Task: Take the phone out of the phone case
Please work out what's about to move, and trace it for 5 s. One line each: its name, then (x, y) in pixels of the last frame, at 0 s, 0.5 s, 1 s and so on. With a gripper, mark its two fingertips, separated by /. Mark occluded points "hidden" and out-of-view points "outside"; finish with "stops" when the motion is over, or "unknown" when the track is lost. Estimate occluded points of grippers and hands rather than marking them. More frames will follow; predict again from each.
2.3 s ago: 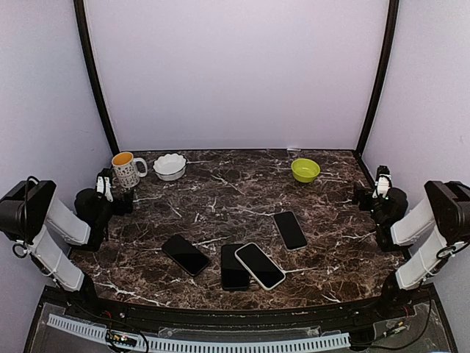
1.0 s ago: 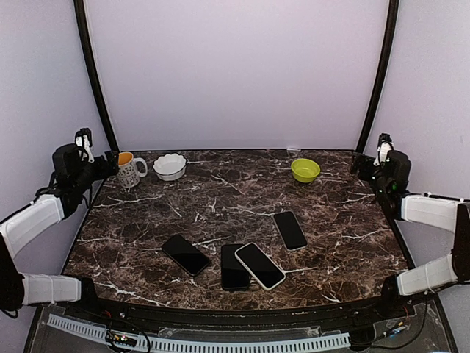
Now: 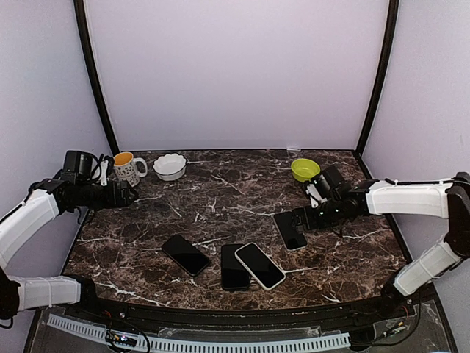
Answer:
black smartphone: (290, 230) (290, 230) (290, 230) (290, 230) (287, 232) (284, 235) (275, 222) (258, 220) (235, 226) (228, 226) (225, 222)
clear phone case: (290, 230) (290, 230) (290, 230) (290, 230) (287, 232) (284, 235) (275, 222) (258, 220) (235, 226) (228, 226) (225, 222)
robot's left gripper: (115, 200)/(137, 195) (119, 200)/(141, 196) (122, 197)/(143, 195) (118, 196)/(140, 193) (119, 197)/(141, 195) (132, 200)/(147, 191) (149, 208)/(161, 198) (174, 209)/(182, 202) (194, 218)/(203, 212) (202, 220)/(208, 216) (207, 219)/(209, 218)
robot's right gripper: (290, 225)/(316, 221) (283, 246)/(310, 238) (274, 243)/(303, 236) (277, 239)/(302, 237) (280, 240)/(302, 236) (280, 248)/(300, 239) (274, 239)/(293, 226) (260, 236)/(277, 222) (237, 246)/(252, 226) (232, 246)/(246, 225) (228, 244)/(242, 222)

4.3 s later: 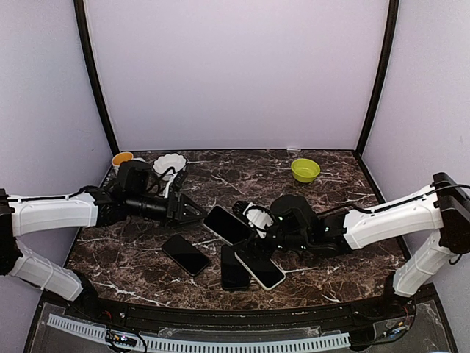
black smartphone: (228, 227) (226, 223) (220, 219) (213, 207) (228, 187) (247, 148) (253, 129) (254, 125) (254, 125) (258, 134) (264, 155)
clear phone case: (228, 227) (226, 223) (220, 219) (213, 207) (228, 187) (247, 148) (253, 130) (254, 126) (254, 125) (258, 134) (264, 155)
robot's left gripper: (200, 220)/(207, 215) (205, 221)/(209, 217) (206, 219)/(207, 218) (193, 205)/(195, 205) (207, 179)/(209, 178) (224, 146)/(224, 144) (225, 128)/(225, 126) (226, 128)/(225, 126) (226, 126)/(225, 124) (226, 127)/(225, 125) (220, 149)/(219, 145)
robot's right gripper: (233, 247)/(247, 226) (230, 245)/(244, 224) (227, 240)/(247, 215) (237, 206)/(264, 195) (262, 187)/(283, 190) (277, 169)/(293, 177) (281, 154)/(286, 161) (280, 128)/(281, 137) (275, 121)/(275, 127) (271, 131)/(272, 132) (275, 149)/(276, 149)

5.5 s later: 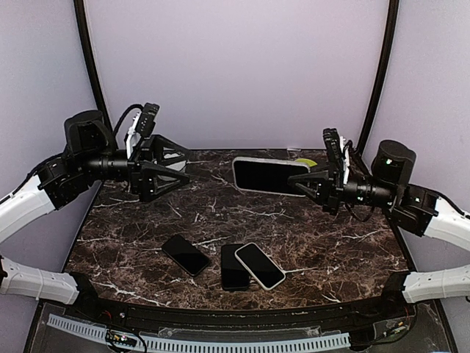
black smartphone: (271, 176) (258, 212) (250, 227) (246, 235) (245, 239) (243, 243) (242, 250) (242, 256) (243, 263) (241, 263) (233, 263)
clear phone case: (271, 176) (258, 211) (250, 226) (246, 235) (245, 238) (243, 242) (242, 250) (242, 256) (243, 263) (241, 263) (233, 263)
robot's left gripper: (191, 154)/(188, 179) (188, 197)/(185, 227) (198, 224)/(188, 254) (213, 241)/(205, 266) (213, 248)/(209, 261) (213, 252)/(210, 262) (214, 259)/(211, 268) (215, 267)/(212, 275) (214, 273)/(211, 279) (212, 272)/(210, 277) (203, 273)/(201, 277)
robot's right gripper: (289, 180)/(290, 177) (276, 212)/(275, 208) (270, 220)/(269, 215) (264, 238)/(262, 233) (262, 237)/(260, 232) (262, 240)/(260, 236) (261, 246)/(259, 241) (261, 253)/(259, 248) (260, 258)/(258, 253) (258, 258)/(256, 254) (249, 264)/(246, 259)

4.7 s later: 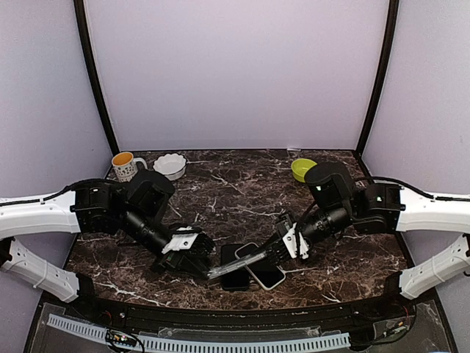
black smartphone: (239, 264) (227, 263) (228, 271) (234, 234) (254, 191) (273, 171) (280, 149) (267, 134) (255, 134) (251, 134) (248, 136)
clear phone case: (239, 264) (227, 263) (228, 271) (234, 234) (254, 191) (273, 171) (280, 149) (267, 134) (255, 134) (251, 134) (248, 136)
robot's left gripper: (209, 271)/(207, 276) (199, 264)/(197, 268) (201, 225)/(188, 261) (173, 181)/(181, 223) (174, 161)/(196, 187) (178, 164)/(204, 177) (197, 154)/(210, 151) (210, 135)/(210, 128) (215, 135)/(213, 128) (215, 131)/(214, 129) (213, 136)/(211, 134)
robot's right gripper: (255, 260)/(252, 256) (245, 260)/(243, 256) (244, 273)/(242, 269) (249, 231)/(249, 227) (261, 187)/(264, 185) (281, 174)/(284, 174) (296, 150)/(297, 152) (283, 137)/(283, 138) (272, 140)/(272, 142) (269, 140)/(269, 141) (268, 142)/(267, 144)

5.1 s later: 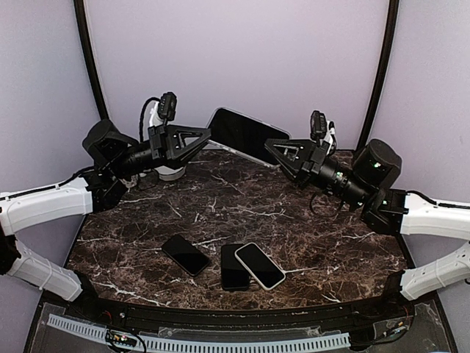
black smartphone: (248, 138) (242, 135) (235, 132) (229, 124) (228, 124) (232, 133) (253, 145) (249, 178) (239, 206) (238, 227) (232, 237)
clear phone case: (248, 138) (242, 135) (235, 132) (228, 126) (228, 126) (231, 134) (253, 145) (249, 177) (239, 204) (237, 225) (231, 237)
robot's left gripper: (212, 136)/(210, 134) (205, 135)/(202, 133) (198, 134)/(193, 133) (189, 127)/(183, 126) (187, 128)/(182, 128) (194, 138)/(181, 137) (181, 162)/(173, 165) (172, 181)/(165, 205) (182, 225)/(174, 251) (183, 222)/(180, 245) (192, 233)/(186, 255)
robot's right gripper: (267, 142)/(267, 144) (264, 140)/(263, 143) (260, 137)/(258, 140) (253, 129)/(251, 132) (254, 127)/(252, 131) (252, 136)/(250, 140) (270, 145)/(270, 147) (269, 181)/(270, 177) (258, 208)/(258, 203) (258, 228)/(257, 224) (254, 236)/(252, 232)

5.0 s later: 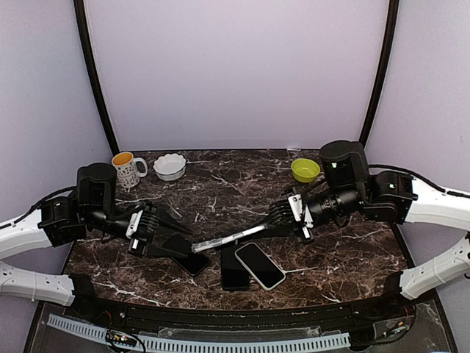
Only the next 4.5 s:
black smartphone: (231, 238) (225, 244) (223, 253) (226, 256) (236, 241) (236, 222) (232, 225) (231, 229) (230, 231) (229, 234)
clear phone case: (231, 238) (224, 244) (222, 251) (224, 252) (235, 240) (235, 221) (232, 224) (230, 227) (230, 230) (228, 234)
robot's left gripper: (192, 234)/(186, 256) (195, 240)/(188, 259) (193, 249)/(187, 266) (194, 243)/(189, 261) (181, 231)/(177, 255) (193, 239)/(190, 258) (199, 235)/(197, 253) (195, 234)/(193, 251) (193, 234)/(191, 250) (191, 235)/(189, 251)
robot's right gripper: (253, 237)/(251, 232) (248, 241)/(246, 236) (245, 250)/(243, 246) (245, 253)/(243, 248) (257, 243)/(256, 239) (257, 225)/(257, 221) (255, 230)/(254, 225) (252, 232)/(251, 227) (251, 234)/(251, 229) (250, 236)/(250, 231)

